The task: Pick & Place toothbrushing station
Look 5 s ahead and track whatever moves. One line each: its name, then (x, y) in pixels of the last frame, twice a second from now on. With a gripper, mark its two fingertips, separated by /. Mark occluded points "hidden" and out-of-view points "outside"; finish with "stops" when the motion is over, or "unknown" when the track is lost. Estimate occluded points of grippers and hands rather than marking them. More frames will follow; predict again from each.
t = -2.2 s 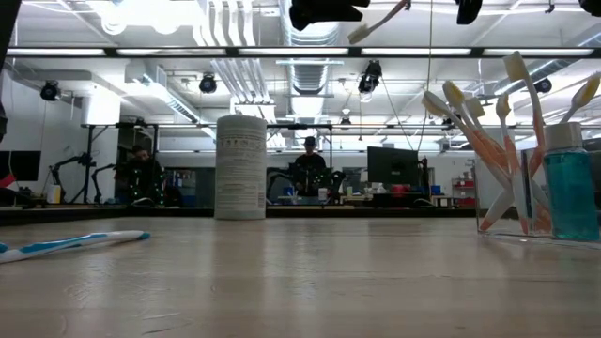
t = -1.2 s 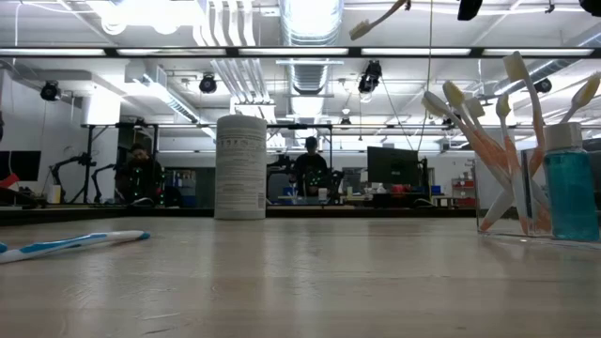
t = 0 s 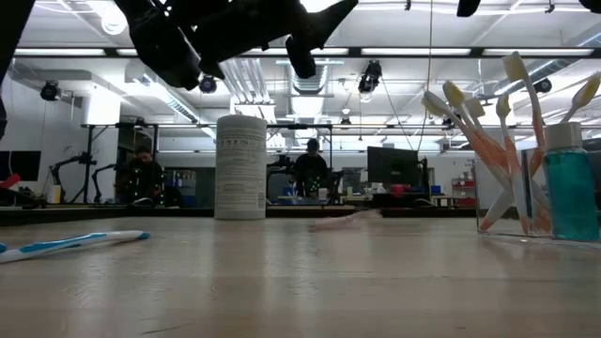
orange and white toothbrush: (346, 221) (310, 221) (300, 222) stops
robot's left gripper: outside (355, 9)/outside (289, 127)/(308, 114) (269, 153)/(289, 146) (273, 196)/(295, 192) (276, 203)/(297, 203) (285, 206)/(306, 202) (307, 153)/(328, 148) (315, 83)/(327, 62) (289, 161)/(305, 147) (281, 209)/(301, 200)

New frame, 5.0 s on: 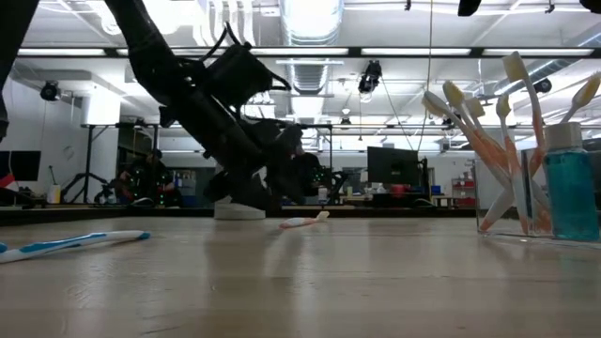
orange and white toothbrush: (304, 222) (304, 222) (304, 222) (304, 222) (306, 221) (310, 220) (325, 203) (348, 160) (360, 115) (373, 71) (372, 43)
robot's left gripper: (281, 209)/(301, 200) (283, 221)/(303, 217) (286, 219)/(306, 213) (279, 225)/(300, 219) (279, 228)/(286, 227) (278, 231)/(279, 231) (299, 209)/(300, 208) (335, 140)/(337, 139) (344, 87)/(345, 85) (349, 79)/(350, 77) (358, 54)/(359, 52)

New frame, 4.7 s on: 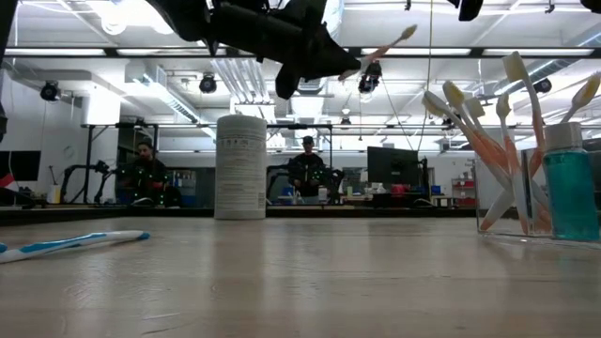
orange and white toothbrush: (377, 54) (369, 36) (360, 19) (355, 6) (365, 10) (374, 13) stops
robot's left gripper: (353, 67)/(355, 65) (354, 56)/(355, 54) (332, 39)/(332, 37) (351, 21)/(351, 18) (357, 32)/(357, 30) stops

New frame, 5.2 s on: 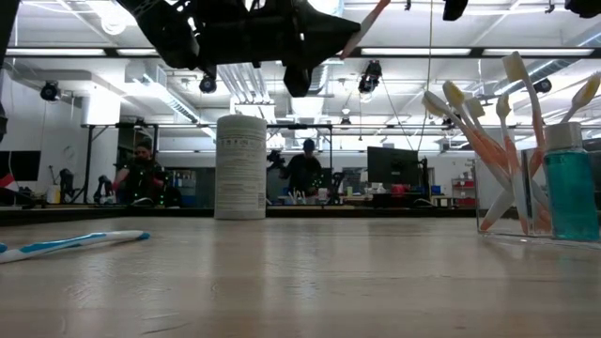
orange and white toothbrush: (374, 16) (374, 18) (374, 18) (407, 22) (441, 26) (474, 50) (507, 105) (522, 119) (531, 122) (533, 124) (536, 126)
clear holder with toothbrushes: (518, 193) (518, 193) (518, 193) (518, 193) (518, 193) (518, 193) (518, 193) (537, 193) (567, 193) (572, 193) (577, 193)
robot's left gripper: (356, 36)/(357, 27) (355, 45)/(357, 26) (353, 58)/(358, 32) (349, 41)/(352, 14) (344, 35)/(347, 9) (343, 41)/(347, 16) stops
robot's right gripper: outside outside outside outside outside outside (463, 43)/(461, 45) (483, 65)/(480, 67) (481, 71)/(479, 74) (482, 73)/(479, 76) (488, 67)/(474, 81)

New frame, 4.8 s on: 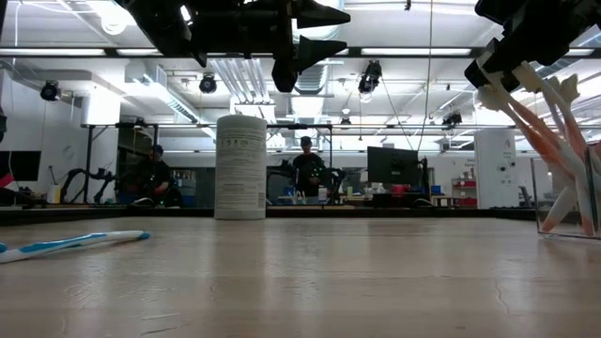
robot's left gripper: (343, 44)/(347, 19) (343, 44)/(347, 19) (343, 44)/(347, 19) (343, 45)/(347, 20) (337, 34)/(341, 10) (306, 31)/(306, 7) (270, 23)/outside (265, 40)/(262, 15) (248, 70)/(249, 39) (196, 5)/outside (110, 50)/(109, 1)
robot's right gripper: (486, 70)/(476, 80) (479, 51)/(465, 66) (473, 34)/(462, 48) outside outside outside outside outside outside stops

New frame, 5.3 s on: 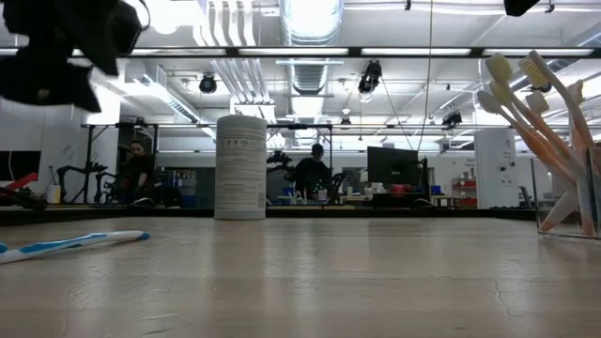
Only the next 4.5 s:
blue and white toothbrush: (58, 245) (61, 245) (64, 245) (67, 245) (73, 244) (75, 244) (77, 243) (98, 229) (145, 200) (173, 187)
white toothbrush with blue tip: (2, 248) (2, 248) (2, 248) (2, 248) (3, 247) (3, 247) (4, 246) (6, 236) (19, 229) (38, 237)
robot's left gripper: (94, 111)/(109, 78) (79, 197)/(99, 174) (72, 245)/(95, 236) (126, 228)/(151, 207) (135, 223)/(157, 200) (121, 247)/(141, 236) (125, 247)/(135, 242) (154, 239)/(156, 238) (218, 178)/(217, 177) (185, 193)/(179, 194)

